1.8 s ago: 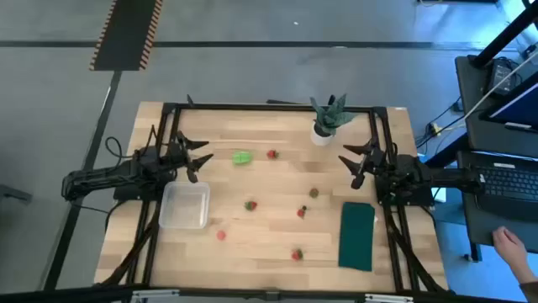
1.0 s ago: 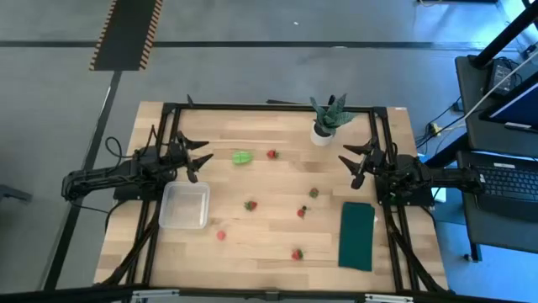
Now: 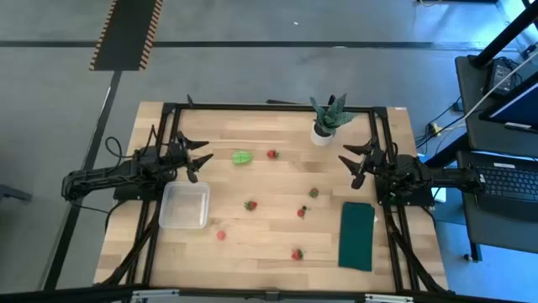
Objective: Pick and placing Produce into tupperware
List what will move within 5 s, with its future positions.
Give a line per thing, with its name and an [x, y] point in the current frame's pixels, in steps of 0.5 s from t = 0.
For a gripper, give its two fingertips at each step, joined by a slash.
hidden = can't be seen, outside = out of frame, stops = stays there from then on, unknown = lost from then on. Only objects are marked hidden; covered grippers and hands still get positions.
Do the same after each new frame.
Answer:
robot's left gripper: [210, 144]/[213, 155] [210, 144]/[213, 155] [208, 140]/[211, 151] [208, 140]/[210, 150] [207, 140]/[209, 150] [214, 138]/[214, 153] [240, 179]/[235, 193] [231, 222]/[229, 234] [224, 231]/[222, 243] [223, 233]/[222, 244] [223, 228]/[223, 244]

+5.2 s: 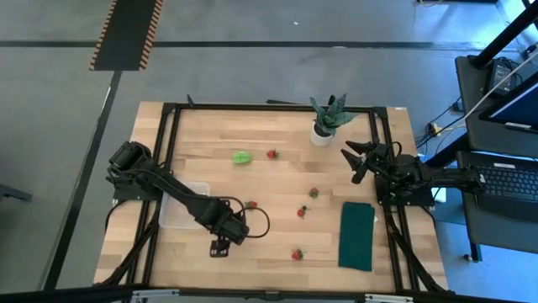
robot's left gripper: [225, 225]/[224, 243] [221, 226]/[221, 243] [223, 229]/[222, 245] [221, 233]/[221, 243] [221, 235]/[221, 242] [225, 233]/[225, 239] [216, 211]/[216, 217] [203, 192]/[205, 198] [190, 193]/[193, 198] [187, 200]/[191, 205] [187, 200]/[192, 207]

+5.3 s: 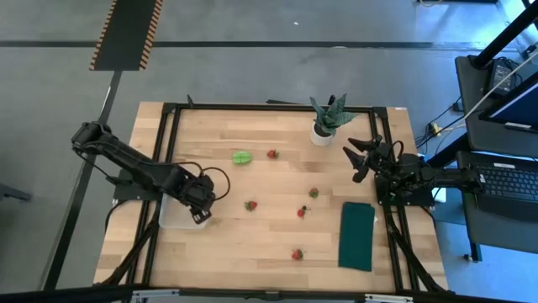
robot's left gripper: [198, 199]/[203, 208] [233, 195]/[236, 208] [247, 187]/[252, 200] [248, 188]/[251, 204] [252, 192]/[253, 207] [251, 195]/[254, 210] [250, 198]/[252, 212] [250, 198]/[252, 209] [251, 200]/[252, 206] [251, 200]/[253, 207] [253, 187]/[254, 194]

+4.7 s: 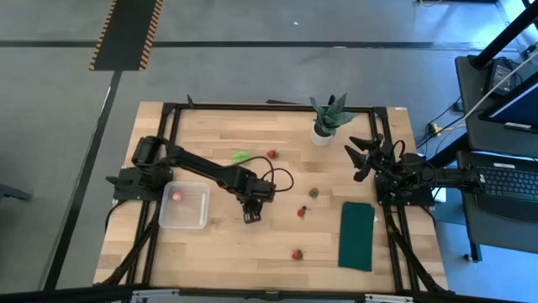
robot's left gripper: [253, 199]/[254, 206] [242, 174]/[245, 181] [187, 181]/[191, 187] [192, 195]/[196, 201] [191, 202]/[195, 207] [190, 203]/[195, 209] [189, 203]/[195, 211] [187, 208]/[194, 218] [186, 209]/[195, 218] [209, 188]/[216, 200] [241, 140]/[246, 154]

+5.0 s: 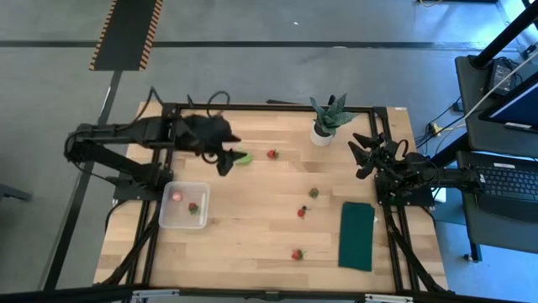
robot's left gripper: [241, 140]/[246, 154] [253, 140]/[257, 158] [253, 137]/[259, 158] [251, 136]/[258, 157] [248, 135]/[255, 154] [242, 142]/[249, 157] [240, 150]/[247, 165] [238, 153]/[244, 167] stops

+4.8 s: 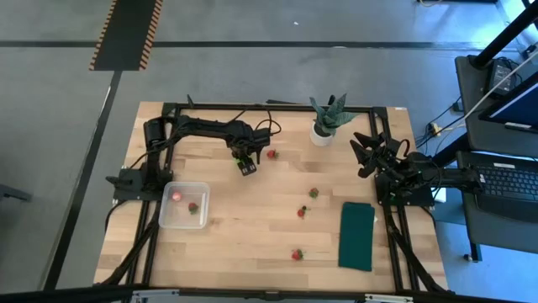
light green toy vegetable: [243, 159] [238, 156] [230, 152] [204, 163] [200, 177] [195, 190] [193, 198] [195, 198] stops
robot's left gripper: [240, 155]/[244, 164] [240, 155]/[244, 165] [231, 147]/[235, 158] [198, 164]/[206, 173] [184, 182]/[194, 190] [190, 194]/[199, 201] [188, 195]/[198, 202] [188, 195]/[198, 203] [211, 177]/[220, 186] [240, 155]/[245, 168] [244, 148]/[249, 161]
robot's right gripper: [351, 140]/[355, 133] [351, 140]/[355, 133] [352, 140]/[355, 132] [352, 140]/[355, 132] [351, 140]/[355, 133] [351, 140]/[355, 133] [351, 140]/[355, 133] [351, 140]/[355, 133] [353, 141]/[356, 133] [354, 145]/[357, 134] [328, 176]/[327, 164]

